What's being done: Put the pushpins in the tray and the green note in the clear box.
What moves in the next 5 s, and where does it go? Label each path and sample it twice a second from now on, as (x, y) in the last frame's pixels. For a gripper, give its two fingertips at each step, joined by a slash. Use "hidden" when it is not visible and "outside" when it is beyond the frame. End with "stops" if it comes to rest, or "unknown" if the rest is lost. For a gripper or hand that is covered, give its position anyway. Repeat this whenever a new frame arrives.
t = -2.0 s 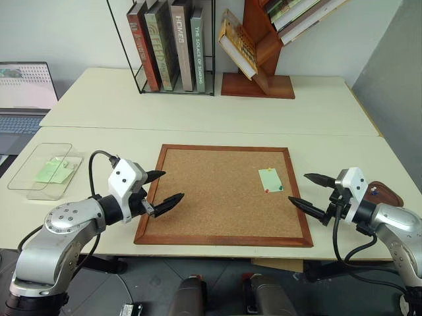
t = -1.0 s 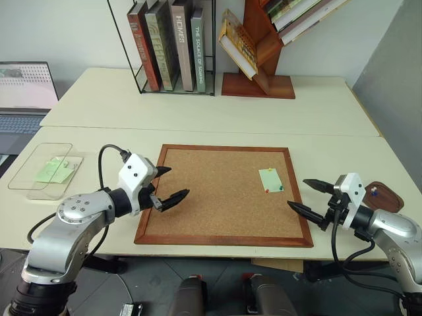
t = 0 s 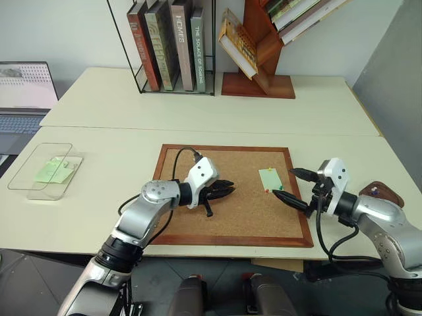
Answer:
yellow pushpin: (270, 169) (270, 169) (270, 169) (270, 169) hidden hidden hidden hidden (371, 196) hidden (373, 198)
left gripper: (233, 183)/(235, 188) (235, 187)/(236, 190) (235, 190)/(235, 192) (234, 191)/(234, 193) stops
right gripper: (289, 170)/(272, 190) (282, 165)/(267, 182) (274, 161)/(262, 174) (268, 163)/(262, 169) (263, 163)/(263, 165) (285, 160)/(283, 162) (334, 168)/(333, 170) (371, 188)/(369, 190) (386, 192)/(375, 198) (342, 176)/(325, 187) (299, 177)/(282, 189)

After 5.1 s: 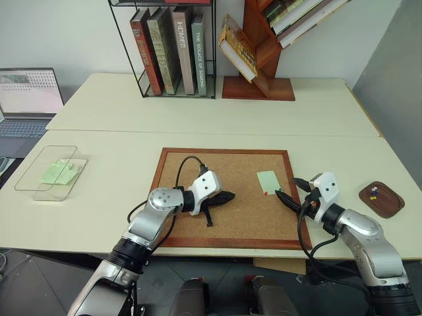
green pushpin: (279, 189) hidden hidden hidden hidden hidden hidden hidden (386, 197) stops
right gripper: (291, 178)/(275, 190) (284, 182)/(276, 188) (277, 187)/(276, 189) (278, 179)/(277, 181) (324, 172)/(322, 174) (351, 183)/(349, 185) (378, 195)/(377, 197) (370, 176)/(351, 184) (311, 171)/(291, 184) (274, 182)/(261, 194) (267, 189)/(261, 195)

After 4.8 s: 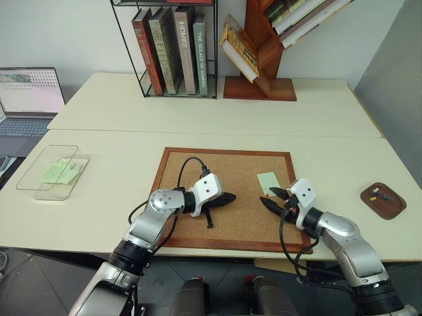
green note: (271, 184) (271, 184) (258, 180) (255, 171) (246, 170) (237, 169) (242, 169) (248, 175) (253, 178) (256, 180) (256, 179)
left gripper: (236, 195)/(236, 197) (236, 195)/(236, 197) (237, 194)/(237, 196) (228, 170)/(235, 183) (237, 165)/(244, 178) (247, 160)/(253, 173) (250, 169)/(252, 173) (254, 179)/(255, 181) (258, 182)/(259, 184) (262, 183)/(262, 185) (262, 183)/(262, 185)
right gripper: (269, 188)/(260, 197) (264, 191)/(263, 193) (260, 167)/(259, 169) (258, 157)/(256, 159) (250, 158)/(248, 160) (241, 159)/(240, 161) (245, 155)/(243, 157) (313, 150)/(311, 152) (353, 172)/(351, 174) (377, 194)/(373, 196) (389, 184)/(368, 190)

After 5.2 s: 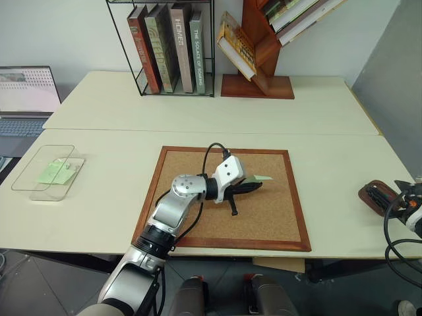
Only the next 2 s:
green note: (256, 179) (187, 153) (47, 146) (15, 146) (35, 171)
left gripper: (262, 182)/(262, 184) (196, 155)/(196, 157) (59, 152)/(61, 155) (25, 153)/(28, 157) (21, 153)/(37, 153)
right gripper: (394, 180)/(366, 188) (297, 142)/(280, 166) (224, 161)/(216, 191) (215, 165)/(209, 197) (213, 164)/(207, 197)

